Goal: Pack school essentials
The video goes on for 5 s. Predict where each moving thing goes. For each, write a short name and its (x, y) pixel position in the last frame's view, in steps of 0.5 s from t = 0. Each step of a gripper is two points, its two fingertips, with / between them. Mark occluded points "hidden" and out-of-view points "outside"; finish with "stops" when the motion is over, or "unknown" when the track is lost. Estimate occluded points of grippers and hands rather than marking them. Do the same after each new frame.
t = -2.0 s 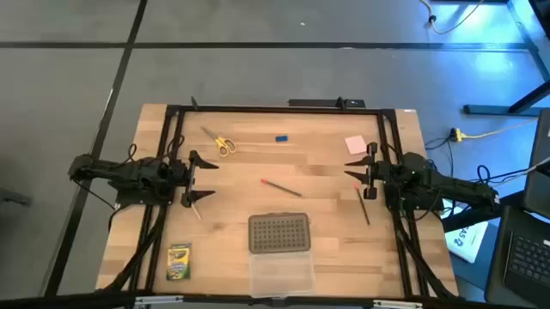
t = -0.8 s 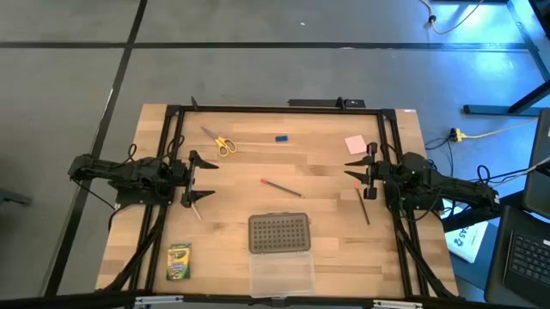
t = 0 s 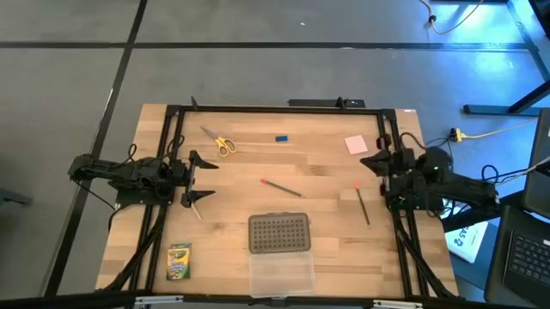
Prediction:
robot's left gripper: (219, 169)/(215, 192) (219, 169)/(215, 192) (219, 169)/(215, 192) (219, 169)/(215, 192) (215, 169)/(209, 194) (230, 173)/(224, 198) (237, 174)/(232, 198) stops
robot's right gripper: (361, 160)/(361, 159) (361, 150)/(361, 150) (349, 148)/(349, 148) (358, 159)/(358, 159) (360, 166)/(360, 166) (359, 170)/(361, 169) (360, 176)/(367, 171) (351, 185)/(359, 181) (352, 183)/(361, 180) (353, 183)/(361, 181) (355, 188)/(363, 185)

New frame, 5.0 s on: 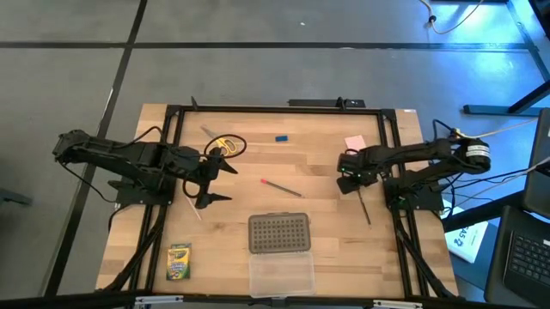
dark pencil with red eraser cap: (363, 204) (363, 204) (367, 202) (351, 198) (321, 204) (305, 231) (297, 245) (297, 248) (298, 252) (302, 250) (298, 264)
clear pencil case with gray lid: (280, 255) (280, 255) (280, 255) (280, 255) (280, 255) (280, 255) (280, 255) (279, 255) (284, 253) (295, 249) (295, 249)
robot's left gripper: (237, 174)/(232, 198) (237, 174)/(232, 198) (237, 174)/(232, 198) (237, 176)/(231, 200) (236, 180)/(230, 203) (236, 185)/(228, 208) stops
robot's right gripper: (355, 188)/(363, 185) (356, 188)/(360, 187) (356, 187)/(358, 186) (339, 183)/(341, 181) (308, 191)/(309, 190) (288, 221)/(288, 219) (280, 237)/(280, 234) (279, 240)/(279, 238) (282, 243)/(282, 240) (287, 241)/(287, 238) (288, 243)/(287, 238)

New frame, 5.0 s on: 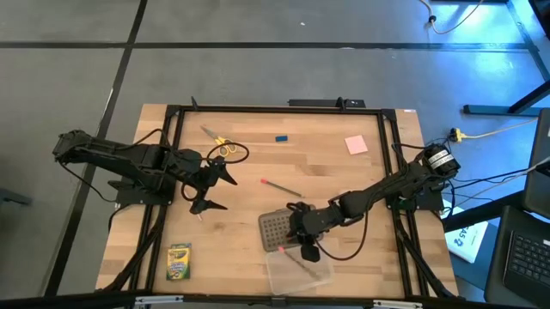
robot's left gripper: (237, 185)/(228, 209) (237, 185)/(228, 209) (237, 185)/(228, 209) (237, 190)/(226, 213) (247, 222)/(232, 244) (252, 234)/(237, 256) stops
robot's right gripper: (288, 243)/(287, 238) (289, 245)/(288, 239) (304, 268)/(301, 264) (303, 277)/(300, 272) (309, 281)/(306, 276) (320, 299)/(318, 294) (318, 302)/(316, 297) (319, 300)/(317, 294) (321, 297)/(320, 292) (315, 284)/(314, 279) (302, 284)/(300, 279)

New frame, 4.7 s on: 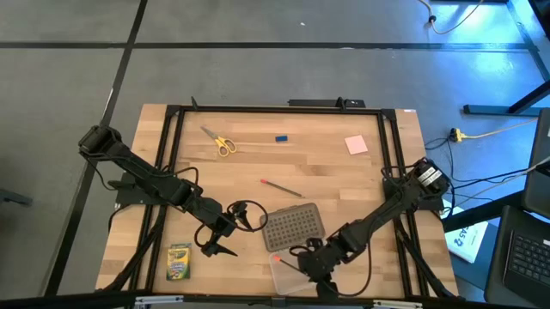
robot's left gripper: (253, 233)/(237, 256) (253, 233)/(237, 256) (252, 234)/(237, 256) (252, 234)/(236, 257) (252, 235)/(236, 257) (255, 228)/(241, 251) (254, 209)/(247, 232) (240, 184)/(240, 207) (227, 152)/(238, 167) (229, 144)/(241, 159) (231, 144)/(244, 157)
robot's right gripper: (309, 281)/(308, 276) (301, 281)/(299, 276) (300, 284)/(298, 279) (304, 278)/(303, 273) (303, 275)/(301, 270) (296, 235)/(294, 230) (304, 206)/(304, 201) (313, 191)/(312, 185) (310, 182)/(309, 176) stops

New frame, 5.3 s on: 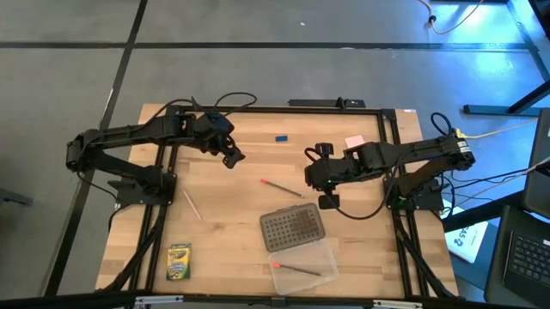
robot's left gripper: (232, 144)/(245, 157) (234, 137)/(248, 149) (239, 147)/(252, 159) (231, 141)/(246, 153) (229, 141)/(244, 152) (228, 139)/(244, 150) (227, 137)/(240, 146) (229, 131)/(243, 139) (228, 135)/(240, 143) (230, 144)/(241, 152) (233, 148)/(244, 156)

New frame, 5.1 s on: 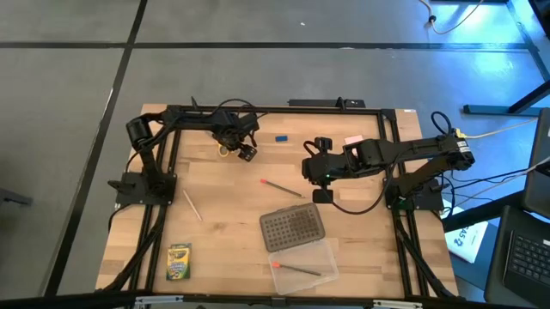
robot's left gripper: (233, 148)/(244, 156) (232, 148)/(243, 156) (233, 147)/(244, 155) (231, 150)/(242, 157) (232, 150)/(241, 156) (232, 152)/(235, 155) (234, 155)/(234, 156) (237, 165)/(238, 166) (244, 181)/(244, 182) (244, 184)/(245, 185) (244, 183)/(245, 188)

